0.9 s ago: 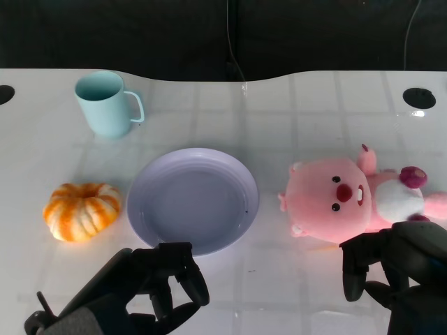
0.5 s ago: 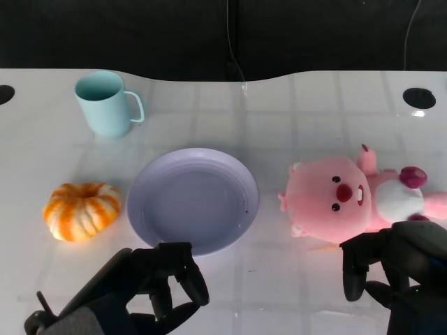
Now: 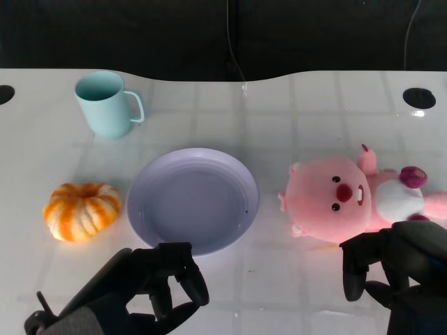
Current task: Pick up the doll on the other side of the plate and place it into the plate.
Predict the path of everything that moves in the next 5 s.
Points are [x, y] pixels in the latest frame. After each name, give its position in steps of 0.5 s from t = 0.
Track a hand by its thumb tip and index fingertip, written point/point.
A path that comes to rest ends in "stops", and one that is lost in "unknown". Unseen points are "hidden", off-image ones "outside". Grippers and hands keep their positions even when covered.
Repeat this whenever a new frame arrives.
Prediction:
pink plush doll: [356, 200] [356, 200] [356, 200] [356, 200] [356, 200] [356, 200] [353, 188] [350, 179] [348, 176] [340, 167] [321, 137]
right robot hand: [365, 285]/[351, 299] [366, 279]/[347, 288] [371, 254]/[342, 225] [397, 242]/[376, 176] [395, 234]/[386, 165] [384, 227]/[380, 165] [372, 215]/[367, 166] [366, 202]/[363, 161] [364, 198]/[361, 160] [359, 187]/[354, 149] [341, 161]/[338, 116]

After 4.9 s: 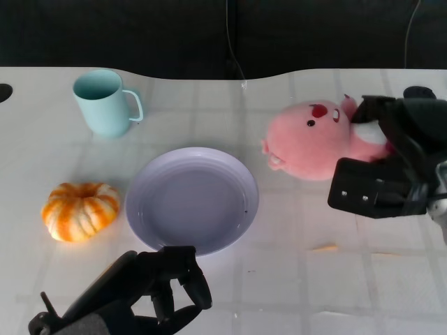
pink plush doll: [335, 140] [263, 124] [199, 127] [170, 158] [178, 185] [182, 193] stops
left robot hand: [200, 307]/[207, 307] [203, 308]/[210, 308] [208, 310]/[215, 310] [212, 312]/[219, 312] [212, 312]/[219, 312] [211, 312]/[218, 312] [212, 308]/[219, 308] [211, 305]/[219, 305] [210, 304]/[217, 304] [208, 304]/[215, 304] [206, 304]/[212, 303]
right robot hand: [355, 165]/[353, 120] [286, 147]/[281, 101] [223, 143]/[216, 101] [193, 165]/[184, 128] [200, 182]/[184, 133] [223, 180]/[196, 112] [278, 192]/[243, 131] [335, 230]/[300, 194] [372, 268]/[342, 259] [364, 279]/[342, 277] [356, 290]/[342, 294]

